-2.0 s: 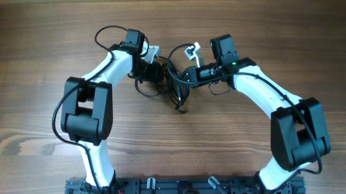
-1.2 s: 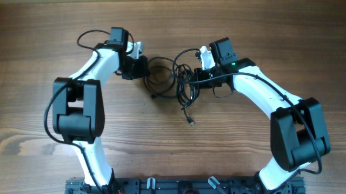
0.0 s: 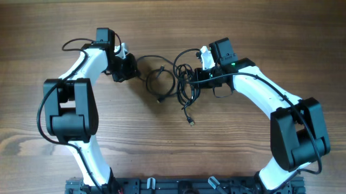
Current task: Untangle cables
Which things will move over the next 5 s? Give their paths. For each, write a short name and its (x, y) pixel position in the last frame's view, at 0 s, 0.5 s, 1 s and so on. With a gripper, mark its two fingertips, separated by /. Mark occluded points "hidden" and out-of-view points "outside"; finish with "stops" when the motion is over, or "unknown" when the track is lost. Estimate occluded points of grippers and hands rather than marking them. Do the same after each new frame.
short black cable: (159, 79) (155, 82) (158, 85) (158, 85) (159, 86) (159, 86) (159, 86) (160, 85) (162, 81) (150, 79) (144, 80)
robot's left gripper: (139, 74)/(140, 74) (123, 76)/(123, 76) (118, 81)/(130, 69) (135, 75)/(148, 67) (155, 74)/(161, 72) (149, 74)/(152, 73) (134, 69)/(141, 68) (136, 71)/(144, 70) (140, 72)/(140, 72) (112, 77)/(112, 77) (101, 83)/(101, 82)
robot's right gripper: (192, 82)/(192, 82) (192, 82)/(192, 82) (192, 82)/(192, 82) (192, 82)/(192, 82) (192, 82)/(192, 82) (192, 82)/(192, 82) (192, 82)/(192, 82) (192, 82)/(192, 82) (192, 82)/(192, 82) (192, 82)/(192, 82) (202, 85)/(202, 85)

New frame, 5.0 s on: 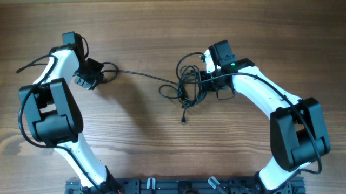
short black cable: (144, 80) (157, 79) (170, 77) (139, 84) (123, 88) (127, 88) (133, 88) (137, 87) stops
coiled black cable bundle: (191, 89) (223, 85) (254, 81) (264, 81) (234, 85) (201, 94) (179, 103) (167, 109) stops
robot's left gripper: (101, 83)/(101, 82) (101, 82)/(101, 82) (101, 82)/(101, 82) (101, 82)/(101, 82) (99, 85)/(107, 73) (123, 75)/(136, 64) (133, 74)/(148, 66) (125, 75)/(144, 65) (118, 68)/(122, 65) (110, 70)/(111, 69) (113, 69)/(116, 67)
robot's right gripper: (202, 85)/(202, 85) (243, 88)/(245, 88) (269, 86)/(270, 86) (293, 87)/(293, 87) (245, 88)/(245, 88) (210, 87)/(212, 88) (181, 103)/(182, 103) (175, 109)/(188, 112) (158, 58)/(166, 56) (130, 68)/(130, 68) (128, 68)/(129, 68)

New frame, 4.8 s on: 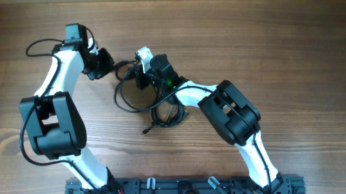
short black cable: (136, 86) (136, 86) (147, 78) (190, 66) (245, 69) (288, 80) (292, 83) (292, 83) (311, 90) (322, 95) (322, 96)
robot's left gripper: (112, 70)/(115, 68) (113, 69)/(116, 67) (113, 69)/(116, 67) (113, 69)/(116, 67) (113, 69)/(116, 67) (112, 69)/(116, 67) (112, 69)/(116, 66) (112, 70)/(117, 66) (112, 70)/(117, 66) (114, 68)/(115, 68) (123, 68)/(124, 67)
robot's right gripper: (129, 70)/(129, 69) (123, 60)/(123, 60) (142, 65)/(143, 65) (204, 49)/(206, 49) (271, 67)/(273, 68) (309, 79)/(317, 85) (286, 63)/(303, 73) (235, 64)/(248, 67) (268, 74)/(280, 79) (279, 72)/(295, 82) (229, 53)/(246, 66)

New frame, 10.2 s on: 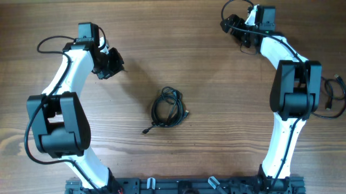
coiled black cable bundle: (167, 110) (167, 110) (167, 110) (167, 110) (167, 110) (167, 110) (168, 110) (168, 108) (166, 105) (165, 99) (165, 89)
robot's left gripper: (122, 69)/(123, 68) (126, 68)/(126, 68) (138, 67)/(138, 67) (137, 67)/(138, 67) (138, 67)/(138, 67) (137, 68)/(139, 67) (137, 68)/(139, 67) (137, 68)/(139, 67) (137, 68)/(139, 67) (136, 68)/(141, 66) (143, 68)/(147, 68)
robot's right gripper: (221, 24)/(236, 34) (221, 24)/(236, 34) (221, 24)/(236, 34) (226, 22)/(242, 33) (220, 47)/(226, 56) (188, 73)/(202, 75) (177, 102)/(185, 103) (177, 103)/(184, 104) (177, 108)/(186, 110) (179, 97)/(180, 97) (178, 88)/(179, 88)

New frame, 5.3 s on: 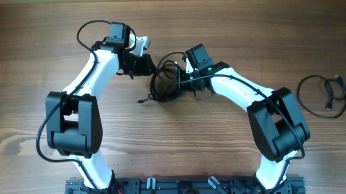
robot's left gripper: (151, 70)/(156, 70) (151, 70)/(155, 70) (154, 71)/(159, 72) (153, 71)/(157, 71) (152, 72)/(157, 73) (151, 73)/(155, 73) (153, 74)/(154, 74) (154, 73)/(154, 73) (159, 74)/(159, 74) stops
robot's right gripper: (178, 85)/(179, 85) (179, 81)/(180, 81) (179, 79)/(180, 79) (179, 79)/(179, 79) (179, 79)/(179, 79) (178, 79)/(179, 79) (178, 79)/(178, 79) (176, 74)/(182, 76) (173, 77)/(180, 79) (169, 77)/(177, 80) (174, 79)/(174, 79)

